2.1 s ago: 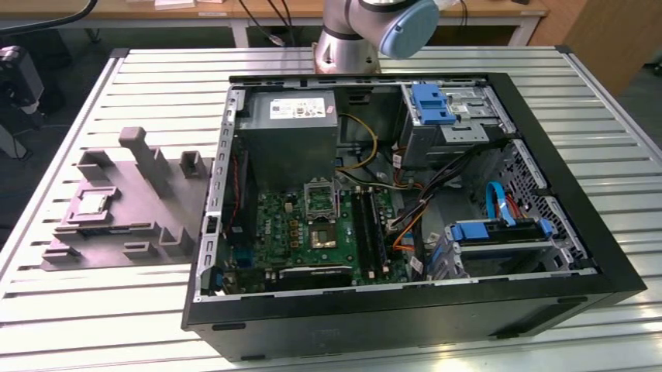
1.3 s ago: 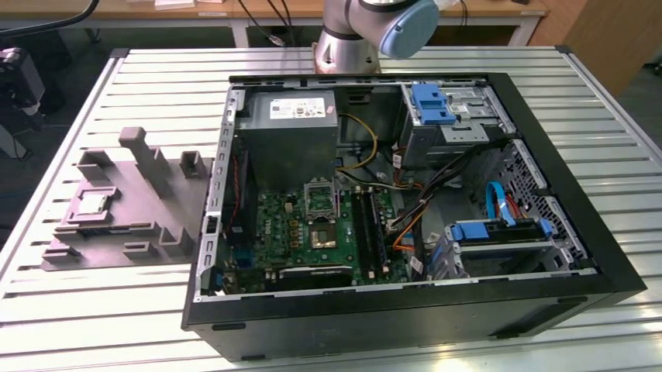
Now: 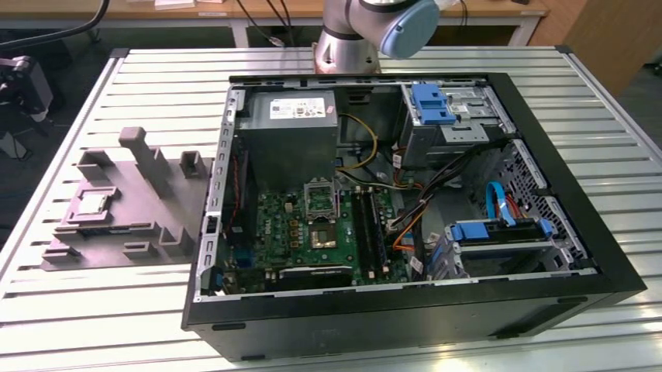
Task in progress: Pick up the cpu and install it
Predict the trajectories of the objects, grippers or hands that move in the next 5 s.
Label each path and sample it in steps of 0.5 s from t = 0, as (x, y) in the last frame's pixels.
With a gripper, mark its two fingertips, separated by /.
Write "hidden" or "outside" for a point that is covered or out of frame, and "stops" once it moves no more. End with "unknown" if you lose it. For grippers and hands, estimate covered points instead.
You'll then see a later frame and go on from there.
gripper: (49, 138)/(8, 141) (52, 141)/(11, 144) (53, 143)/(13, 146) (54, 143)/(14, 146) (54, 143)/(14, 146) (56, 146)/(16, 149) stops

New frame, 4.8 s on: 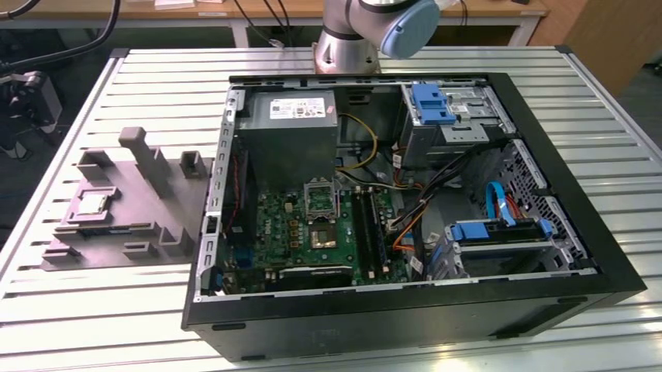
gripper: (58, 148)/(18, 151) (58, 148)/(19, 151) (61, 151)/(22, 154) (67, 155)/(28, 158) (73, 160)/(36, 163) (76, 163)/(38, 166) (77, 165)/(40, 168) stops

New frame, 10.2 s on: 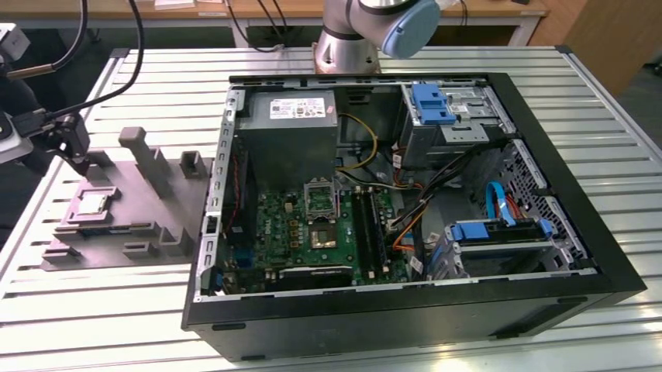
gripper: (86, 175)/(50, 177) (87, 177)/(52, 179) (87, 177)/(52, 179) (88, 178)/(53, 181) (89, 181)/(54, 183) (91, 183)/(56, 185) (94, 186)/(60, 188) stops

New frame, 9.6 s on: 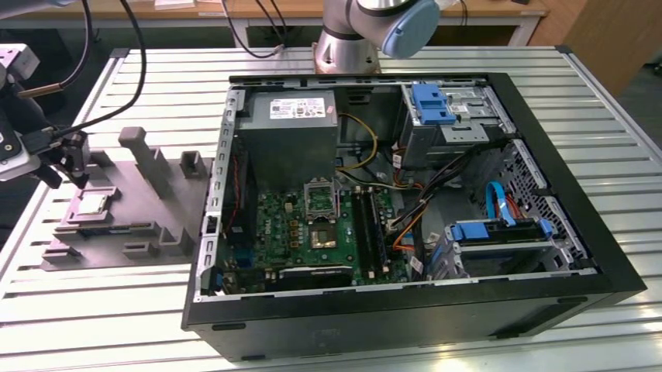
gripper: (88, 188)/(60, 189) (86, 188)/(62, 190) (88, 188)/(59, 189) (90, 187)/(55, 189) (94, 186)/(49, 188) (92, 187)/(52, 189) (86, 188)/(60, 190) (79, 189)/(68, 190) (73, 189)/(73, 189) (74, 189)/(71, 189) (81, 189)/(65, 190)

